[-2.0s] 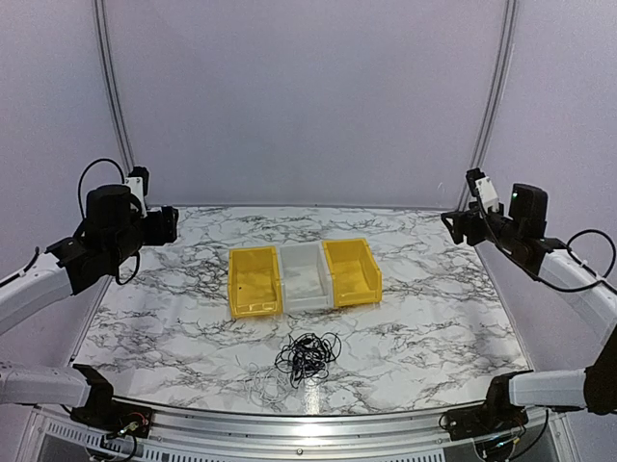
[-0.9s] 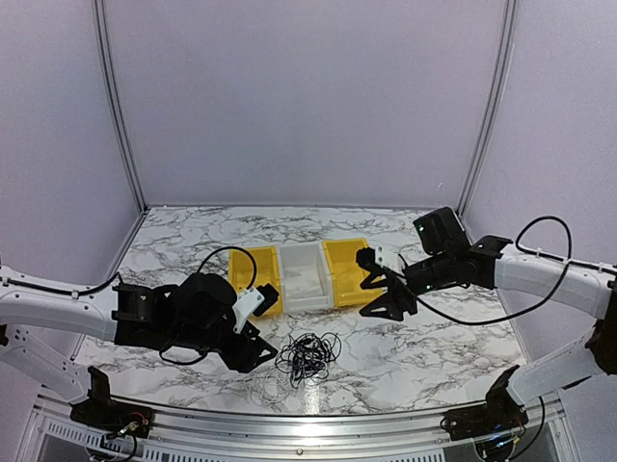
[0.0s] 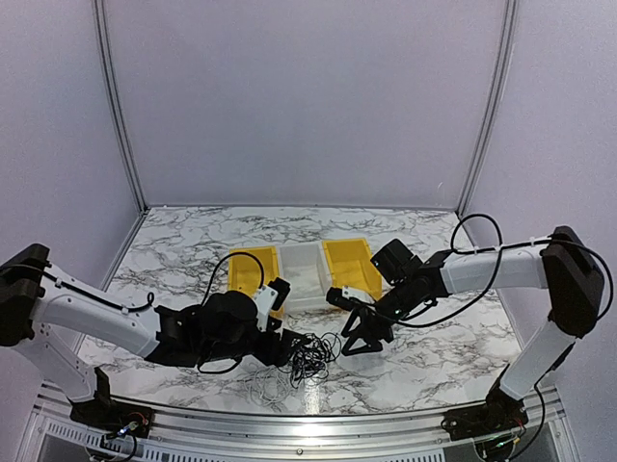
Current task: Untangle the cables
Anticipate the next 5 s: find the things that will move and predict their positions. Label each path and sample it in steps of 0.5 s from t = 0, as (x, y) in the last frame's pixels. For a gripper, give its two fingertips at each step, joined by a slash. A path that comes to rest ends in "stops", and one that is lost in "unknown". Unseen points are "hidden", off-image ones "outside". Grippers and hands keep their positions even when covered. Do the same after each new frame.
thin black cable: (313, 351) (317, 347) (339, 305) (352, 217) (378, 195) (361, 261) (345, 294) (345, 293) (345, 291) (345, 289) (336, 279)
thin white cable: (269, 383) (271, 383) (285, 384) (299, 384) stops
long white cable: (303, 366) (304, 367) (319, 365) (325, 359) stops
tangled bundle of black cables: (308, 358) (309, 358) (324, 352) (343, 351) stops
robot's left gripper: (281, 325)/(305, 340) (305, 330)/(328, 343) (318, 332)/(336, 338) (315, 336)/(332, 342) (307, 336)/(326, 345) (280, 275)/(301, 288) (314, 254)/(332, 273) (348, 275)/(356, 289) (357, 268)/(361, 275) (359, 261)/(362, 267) (355, 253)/(355, 253)
robot's right gripper: (343, 353)/(343, 336) (333, 336)/(333, 336) (355, 263)/(355, 262) (412, 132)/(412, 132) (419, 137)/(419, 136) (393, 208)/(393, 208) (372, 253)/(372, 252) (370, 253)/(369, 252) (369, 250)/(369, 249) (370, 244)/(369, 243) (371, 249)/(369, 235)

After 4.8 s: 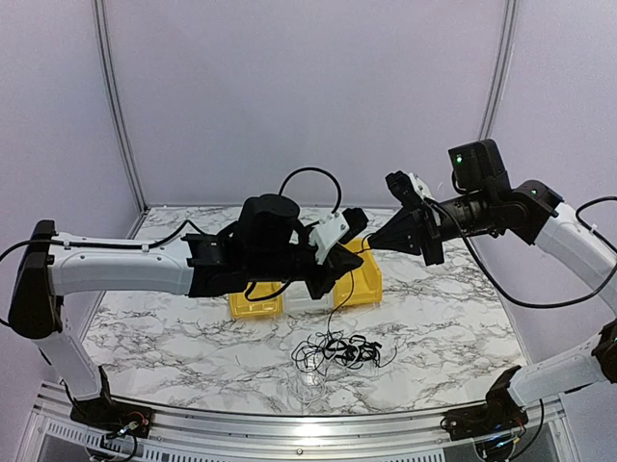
thin black cable: (341, 288) (329, 269) (316, 250) (305, 248) (306, 269) (308, 275) stops
robot's left gripper: (359, 262)/(360, 262) (341, 199)/(341, 199) (315, 162)/(315, 162) (315, 217)/(315, 217) (322, 252)/(322, 252) (342, 249)/(342, 249) (319, 268)/(319, 268) (298, 261)/(307, 264) (284, 242)/(300, 247) (311, 249)/(326, 257) (310, 262)/(310, 263)
robot's right gripper: (369, 244)/(369, 243) (395, 256)/(394, 227) (401, 302)/(405, 281) (403, 290)/(410, 268) (402, 291)/(409, 269) stops

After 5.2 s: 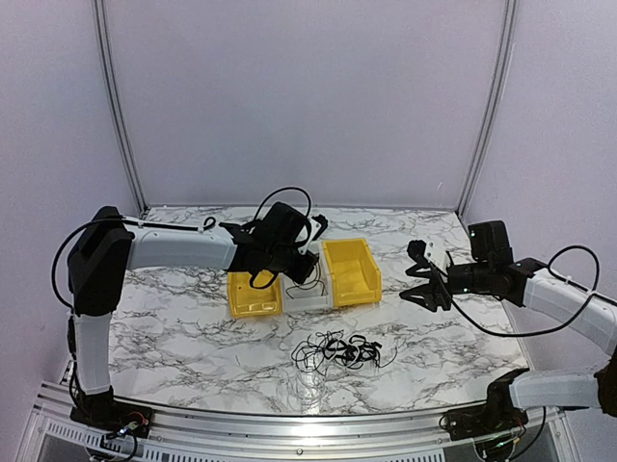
thin white cable: (303, 384) (303, 384) (303, 384) (303, 384) (303, 384) (299, 373) (286, 331) (232, 234) (207, 179) (194, 142) (233, 197)
long white cable: (326, 357) (326, 357) (326, 357) (326, 357) (326, 357) (324, 356) (322, 354) (320, 352) stops
robot's left gripper: (310, 264)/(310, 264) (297, 267)/(309, 275) (274, 312)/(289, 324) (271, 374)/(282, 383) (279, 381)/(284, 384) (273, 352)/(273, 352) (254, 300)/(254, 300) (167, 120)/(167, 120) (120, 37)/(120, 37) (144, 37)/(144, 37) (202, 137)/(202, 137)
robot's right gripper: (402, 294)/(408, 273) (401, 296)/(407, 274) (400, 297)/(407, 276) (399, 303)/(405, 283) (396, 304)/(402, 284) (342, 340)/(337, 313) (321, 364)/(315, 343) (321, 364)/(320, 359) (330, 354)/(329, 343) (337, 347)/(335, 332) (388, 278)/(395, 248)

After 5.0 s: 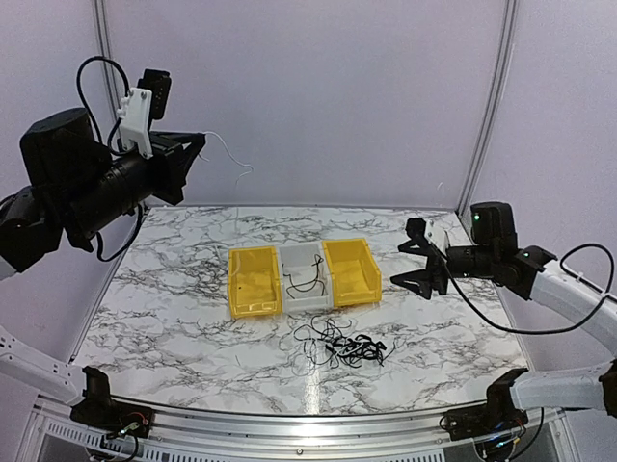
thin white cable: (236, 202) (255, 240) (239, 253) (237, 239) (235, 226) (241, 221) (235, 234) (225, 233) (232, 225) (258, 251) (252, 261)
robot's left gripper: (202, 139)/(202, 139) (210, 179)/(210, 179) (218, 196)/(218, 196) (244, 220)/(244, 220) (224, 179)/(224, 179) (225, 157)/(225, 157) (203, 164)/(203, 164) (176, 175)/(176, 175) (200, 158)/(200, 158) (227, 204)/(227, 204) (207, 216)/(207, 216)
robot's right gripper: (392, 279)/(400, 249) (407, 274)/(420, 249) (408, 275)/(422, 250) (407, 279)/(420, 254) (405, 284)/(417, 260) (405, 288)/(416, 263) (405, 288)/(416, 264) (403, 297)/(413, 273) stops

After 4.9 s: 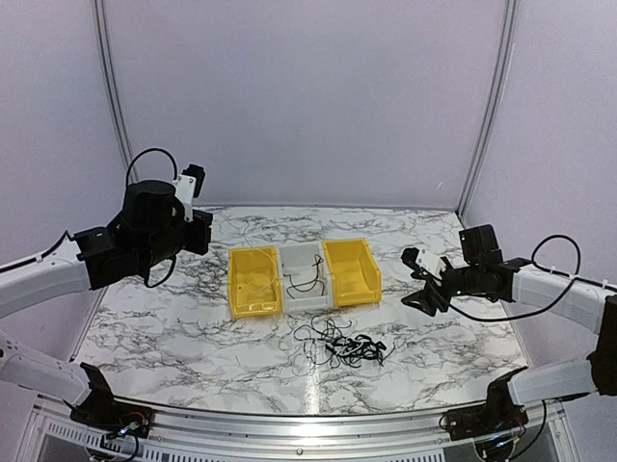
thin white cable: (253, 260) (249, 273) (255, 277) (262, 279) (258, 279) (254, 281) stops
robot's left gripper: (210, 217)/(210, 217) (211, 222)/(211, 222) (247, 259)/(247, 259) (241, 271)/(241, 271) (235, 265)/(235, 265) (227, 256)/(227, 256) (256, 272)/(256, 272) (245, 269)/(260, 279) (212, 225)/(250, 238) (193, 242)/(233, 247) (168, 259)/(193, 256)
robot's right gripper: (403, 301)/(412, 276) (402, 304)/(411, 280) (401, 308)/(410, 284) (400, 311)/(408, 287) (397, 319)/(404, 295) (396, 320)/(402, 296) (396, 320)/(403, 296) (393, 314)/(398, 291) (361, 278)/(364, 257) (322, 322)/(322, 303) (311, 334)/(311, 318)

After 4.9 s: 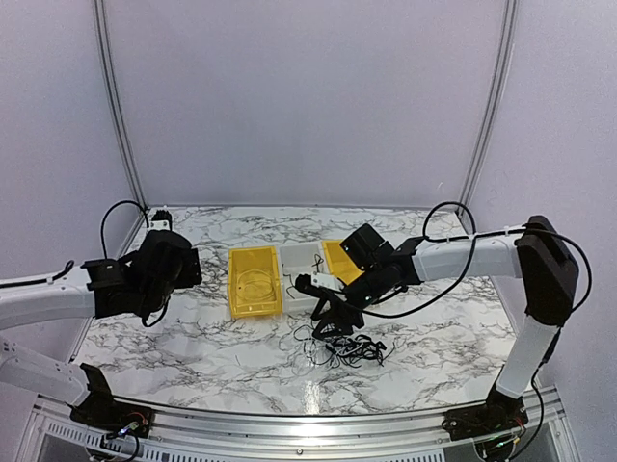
long white cable: (316, 349) (316, 349) (315, 347) (310, 336) (302, 301) (320, 253) (354, 214) (377, 200) (401, 187) (378, 220) (345, 257)
robot's left gripper: (161, 260)/(195, 256) (193, 269)/(215, 270) (231, 295)/(252, 305) (303, 311)/(321, 330) (325, 320)/(338, 333) (316, 346)/(325, 356) (313, 353)/(320, 359) (301, 356)/(301, 357) (298, 352)/(314, 365) (284, 338)/(307, 360) (283, 270)/(310, 296)
robot's right gripper: (314, 336)/(313, 319) (306, 334)/(306, 327) (307, 323)/(307, 323) (305, 285)/(305, 285) (322, 232)/(322, 232) (364, 131)/(364, 131) (400, 62)/(400, 62) (443, 33)/(443, 33) (445, 58)/(445, 58) (411, 105)/(411, 105) (370, 154)/(370, 154)

